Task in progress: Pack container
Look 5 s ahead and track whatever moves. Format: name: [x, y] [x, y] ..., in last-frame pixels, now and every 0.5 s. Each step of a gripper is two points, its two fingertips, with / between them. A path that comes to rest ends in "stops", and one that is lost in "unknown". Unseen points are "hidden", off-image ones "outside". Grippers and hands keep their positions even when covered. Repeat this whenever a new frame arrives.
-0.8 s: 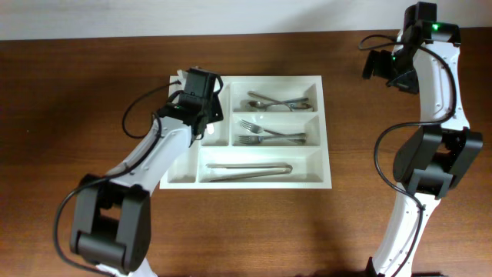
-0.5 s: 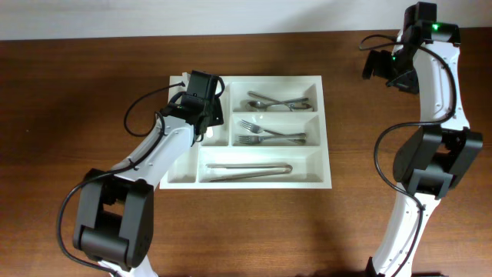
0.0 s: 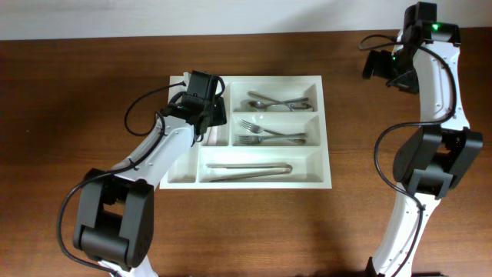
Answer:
robot's left gripper: [193, 112]/[217, 108] [132, 76]/[170, 63] [72, 100]/[109, 79] [76, 103]/[114, 83] [19, 86]/[71, 59] [90, 137]/[141, 136] [116, 166]/[161, 168] [123, 176]/[165, 177] [123, 175]/[166, 177] [123, 175]/[166, 177] [127, 178]/[168, 179]

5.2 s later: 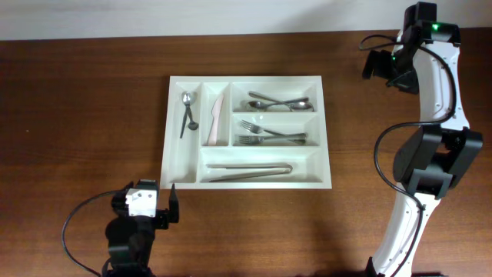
robot's left gripper: [133, 183]/[172, 186] [126, 178]/[167, 179] [122, 176]/[165, 177] stops
robot's right gripper: [365, 77]/[399, 88] [365, 76]/[399, 88] [365, 77]/[399, 88] [365, 77]/[399, 88] [360, 65]/[396, 76] [357, 65]/[407, 68] [351, 140]/[396, 137] [341, 175]/[382, 169] [333, 186]/[372, 177] [335, 187]/[374, 179] [336, 188]/[375, 180]

